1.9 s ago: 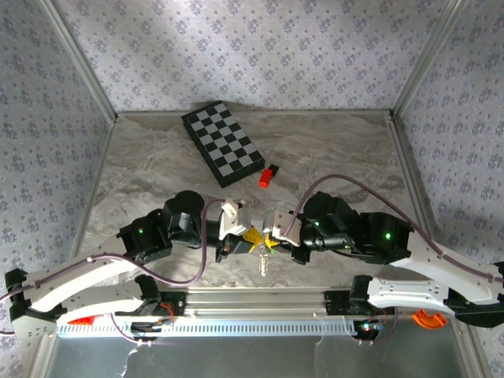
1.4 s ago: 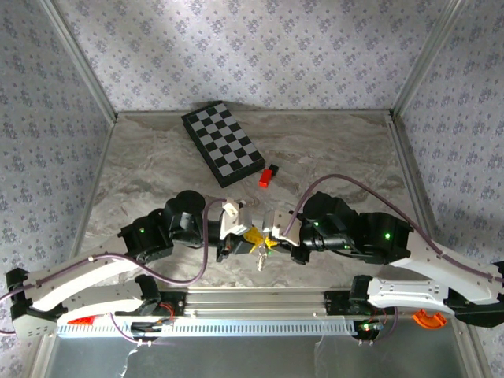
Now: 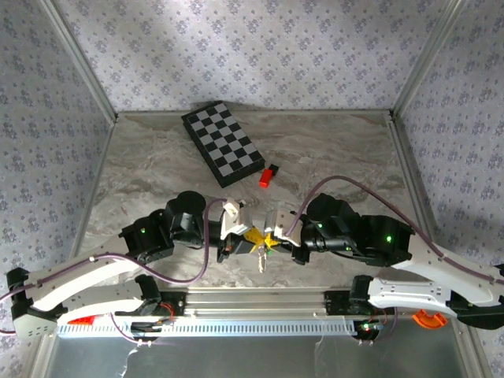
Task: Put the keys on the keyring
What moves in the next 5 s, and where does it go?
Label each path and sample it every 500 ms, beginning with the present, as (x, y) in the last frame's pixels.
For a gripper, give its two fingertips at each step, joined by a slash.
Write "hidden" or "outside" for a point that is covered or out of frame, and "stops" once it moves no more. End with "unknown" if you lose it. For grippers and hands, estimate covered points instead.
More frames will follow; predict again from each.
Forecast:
green-headed key: (267, 250) (265, 247) (271, 237) (270, 243) hidden hidden hidden hidden hidden (272, 245) hidden
robot's right gripper: (266, 240)/(267, 240) (263, 244)/(264, 235) (273, 240)/(276, 225) (270, 241)/(272, 227) (271, 236)/(271, 235) (273, 234)/(273, 234) (270, 240)/(270, 239) (269, 239)/(269, 239) (270, 241)/(270, 240) (271, 249)/(272, 238) (271, 245)/(272, 236)

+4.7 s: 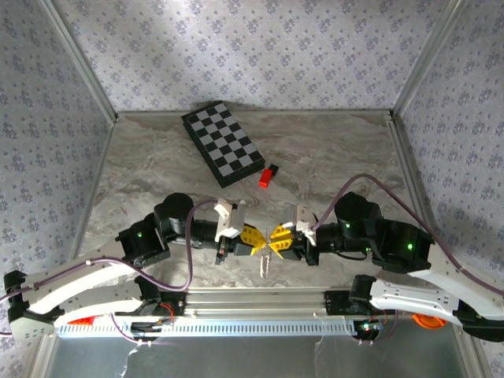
metal plate with keyrings: (265, 254) (263, 255) (264, 250) (264, 251) (263, 251) (262, 250) (264, 241) (262, 244) (263, 249) stops
robot's left gripper: (265, 241)/(265, 241) (264, 241)/(264, 241) (265, 239)/(265, 239) (265, 238)/(265, 238) (264, 238)/(264, 238) (264, 236)/(264, 237) (263, 230)/(264, 241) stops
robot's right gripper: (270, 245)/(271, 238) (271, 243)/(272, 238) (270, 241)/(270, 239) (275, 247)/(276, 231) (269, 244)/(270, 230) (266, 239)/(267, 234) (269, 234)/(269, 233) (266, 237)/(266, 237) (267, 239)/(267, 239) (267, 240)/(267, 238) (276, 241)/(277, 233)

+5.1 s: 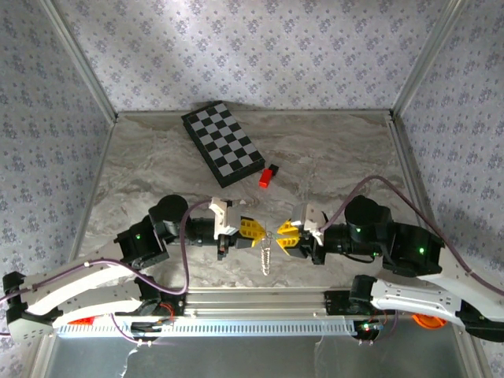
green-headed key: hidden (272, 237) (270, 237) (277, 244) (268, 242) (265, 248) (273, 246) (276, 244) (276, 242) hidden hidden

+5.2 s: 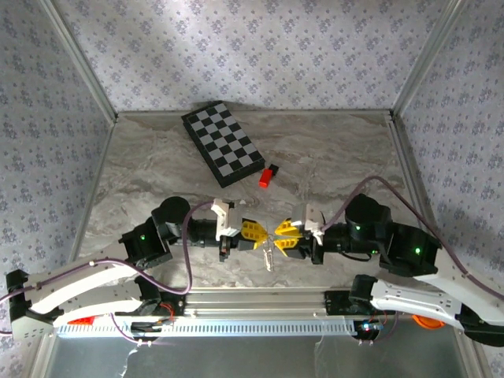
metal plate with keyrings: (269, 248) (266, 246) (268, 248) (267, 249) (267, 244) (268, 246) (268, 249) (267, 249) (267, 248) (264, 239) (264, 237)
robot's right gripper: (274, 242)/(275, 233) (273, 244)/(274, 236) (271, 244)/(272, 236) (271, 239)/(271, 236) (273, 233)/(273, 233) (273, 236)/(273, 236) (272, 237)/(272, 237) (271, 238)/(271, 237) (270, 235)/(271, 230) (273, 231)/(276, 219) (274, 230)/(274, 229)

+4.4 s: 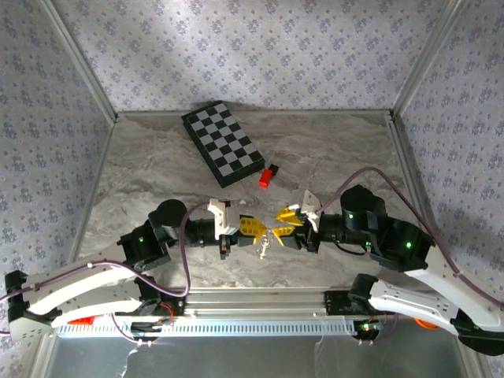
robot's right gripper: (273, 230)/(276, 219) (274, 231)/(275, 227) (271, 230)/(271, 230) (271, 235)/(272, 228) (278, 240)/(280, 224) (272, 236)/(273, 223) (272, 232)/(272, 230) (275, 231)/(275, 230) (274, 226)/(274, 226) (273, 232)/(273, 232) (271, 231)/(272, 231)

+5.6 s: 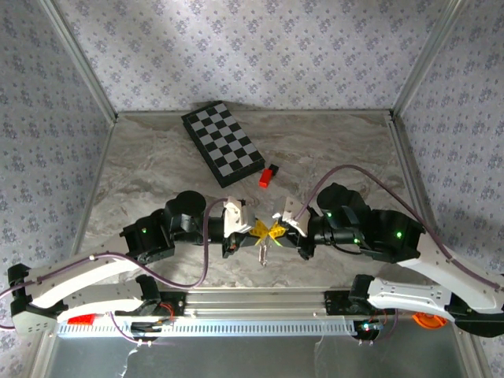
metal plate with keyrings: (263, 244) (268, 241) (270, 245) (270, 249) (268, 249) (260, 251) (251, 252) (255, 247) (266, 246) stops
robot's right gripper: (270, 234)/(271, 233) (274, 244)/(278, 226) (277, 240)/(279, 227) (274, 239)/(276, 231) (274, 235)/(274, 235) (271, 237)/(271, 236) (270, 238)/(270, 237) (269, 240)/(270, 238) (274, 247)/(276, 232) (273, 245)/(275, 234) (270, 249)/(271, 236)

